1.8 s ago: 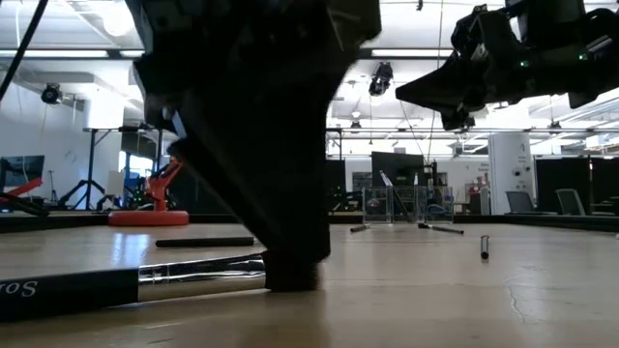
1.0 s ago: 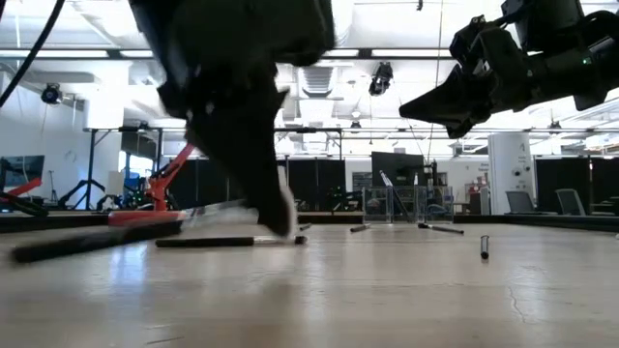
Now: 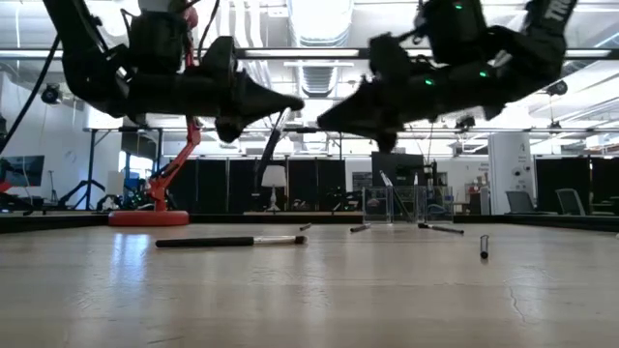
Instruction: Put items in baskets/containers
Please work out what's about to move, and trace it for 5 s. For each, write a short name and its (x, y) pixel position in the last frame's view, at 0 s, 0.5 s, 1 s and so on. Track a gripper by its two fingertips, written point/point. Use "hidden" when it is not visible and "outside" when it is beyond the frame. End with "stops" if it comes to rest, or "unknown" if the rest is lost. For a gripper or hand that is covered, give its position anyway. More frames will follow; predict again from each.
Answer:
large black makeup brush: (273, 144) (282, 113) (310, 119) (338, 128) (362, 148) (386, 168) (405, 185) (401, 180) (407, 168) (404, 178) (401, 188)
robot's left gripper: (288, 104)/(288, 104) (290, 77)/(290, 77) (290, 78)/(290, 77) (260, 74)/(260, 69) (255, 82)/(255, 80) (255, 87)/(255, 85) (255, 88)/(255, 86) (254, 97)/(255, 95) stops
robot's right gripper: (315, 121)/(316, 122) (283, 98)/(290, 110) (268, 101)/(269, 103) (336, 124)/(337, 125) (384, 162)/(385, 163) (388, 176)/(390, 177) (390, 181)/(395, 182) (393, 160)/(394, 160) (403, 149)/(404, 149) (397, 168)/(400, 169) (391, 155)/(397, 156)

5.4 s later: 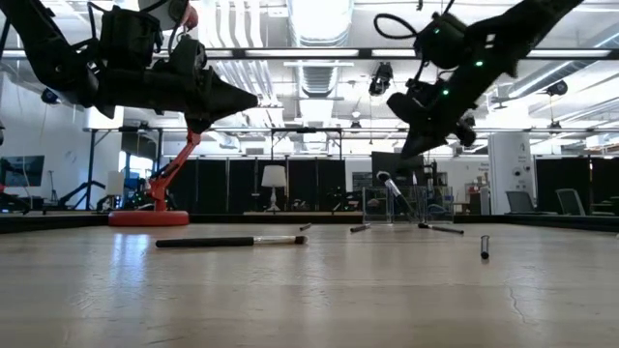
thin black makeup brush: (441, 228) (441, 228) (441, 228) (441, 228) (436, 223) (411, 200) (363, 139) (323, 70) (293, 42) (288, 45) (306, 75)
robot's left gripper: (254, 101)/(254, 99) (257, 106)/(257, 106) (270, 128)/(270, 128) (270, 127)/(270, 127) (269, 128)/(269, 128) (266, 124)/(266, 124) (277, 108)/(277, 100) (282, 74)/(280, 62) (292, 51)/(289, 38) (291, 37)/(289, 32) (306, 42)/(306, 41)
robot's right gripper: (403, 158)/(403, 158) (450, 202)/(452, 203) (453, 228)/(465, 229) (444, 224)/(455, 226) (453, 233)/(454, 234) (444, 215)/(444, 215) (374, 154)/(374, 154) (341, 77)/(341, 77) (305, 64)/(305, 64) (301, 68)/(301, 68) (327, 100)/(333, 105)

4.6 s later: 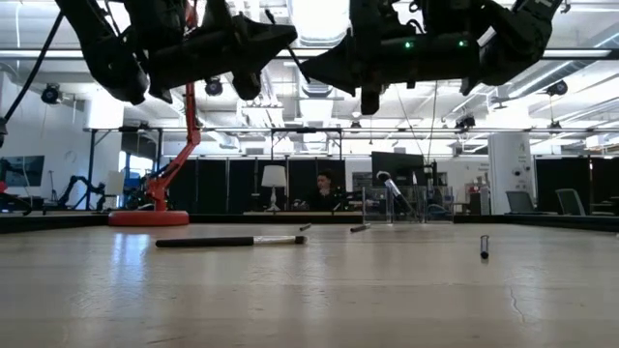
thin black makeup brush: (288, 46) (311, 82) (333, 118) (350, 145) (363, 166) (362, 169) (359, 169) (360, 173) (360, 177) (368, 191) (370, 196)
robot's left gripper: (291, 35)/(291, 33) (307, 48)/(307, 47) (330, 99)/(331, 99) (349, 127)/(349, 127) (359, 142)/(360, 142) (358, 154)/(359, 152) (352, 153)/(354, 151) (348, 151)/(350, 149) (341, 154)/(343, 152) (339, 142)/(342, 139) (299, 112)/(299, 112)
robot's right gripper: (301, 69)/(301, 70) (338, 97)/(344, 102) (390, 98)/(390, 98) (394, 102)/(394, 102) (394, 102)/(394, 102) (394, 102)/(394, 102) (394, 102)/(394, 102) (394, 101)/(394, 101) (394, 101)/(394, 101) (393, 101)/(394, 101) (395, 108)/(395, 108)

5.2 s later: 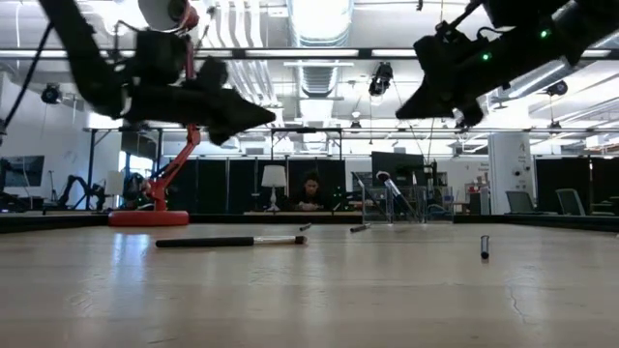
thin black makeup brush: (485, 247) (485, 247) (485, 247) (486, 247) (498, 247) (483, 222) (447, 180) (412, 138) (389, 138) (376, 164) (367, 179)
robot's left gripper: (273, 114)/(273, 114) (259, 94)/(259, 94) (257, 103)/(257, 103) (257, 102)/(257, 102) (262, 91)/(262, 91) (263, 93)/(263, 93) (255, 108)/(255, 108) (256, 99)/(256, 99) (263, 98)/(263, 98) (263, 118)/(263, 118) (260, 124)/(260, 124)
robot's right gripper: (397, 116)/(397, 116) (444, 156)/(444, 156) (479, 219)/(492, 221) (482, 236)/(502, 239) (475, 238)/(484, 239) (475, 242)/(478, 242) (439, 172)/(439, 172) (392, 101)/(392, 101) (369, 119)/(369, 119) (358, 149)/(358, 149) (357, 157)/(357, 157)

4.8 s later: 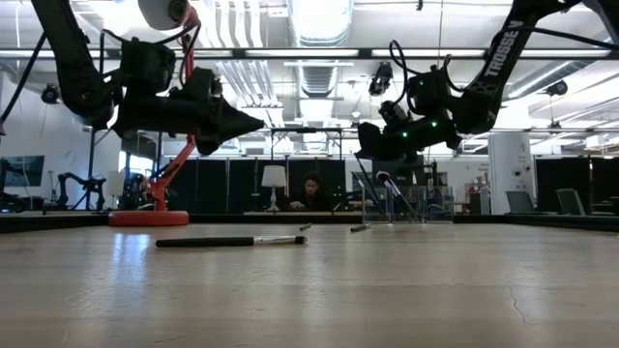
thin black makeup brush: (368, 180) (366, 179) (363, 182) (369, 191) (372, 197) stops
robot's left gripper: (260, 123)/(260, 123) (260, 124)/(260, 124) (260, 124)/(260, 124) (260, 125)/(260, 125) (259, 128)/(259, 128) (260, 135)/(260, 135) (227, 187)/(227, 187) (64, 189)/(65, 188) outside outside outside
robot's right gripper: (357, 156)/(357, 156) (354, 156)/(354, 156) (351, 159)/(351, 159) (351, 161)/(351, 161) (367, 147)/(370, 147) (381, 145)/(382, 145) stops

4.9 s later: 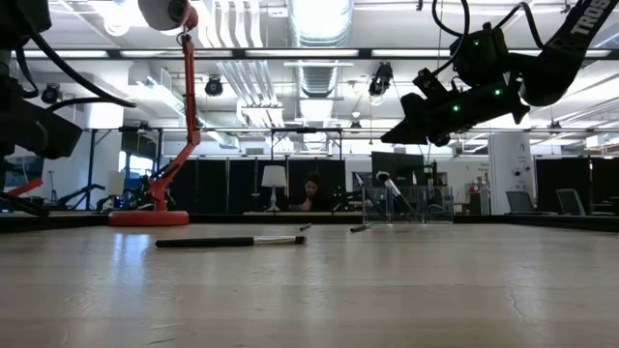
medium black makeup brush: hidden hidden hidden (229, 160) (260, 145) (282, 141) (301, 139) (331, 147) (361, 155) (375, 173) (378, 192)
robot's left gripper: outside outside (157, 152)/(157, 152) (242, 122)/(242, 122) (264, 98)/(264, 98) (277, 101)/(277, 101) (282, 95)/(282, 95) (279, 87)/(279, 85) (264, 83)/(264, 79) (265, 85)/(265, 82) (265, 90)/(265, 87)
robot's right gripper: (381, 141)/(381, 141) (381, 141)/(381, 141) (381, 141)/(381, 141) (378, 137)/(378, 137) (348, 120)/(348, 121) (301, 104)/(300, 115) (276, 103)/(277, 113) (279, 109)/(279, 110) (343, 130)/(343, 131) (363, 151)/(363, 151) (366, 167)/(367, 168)

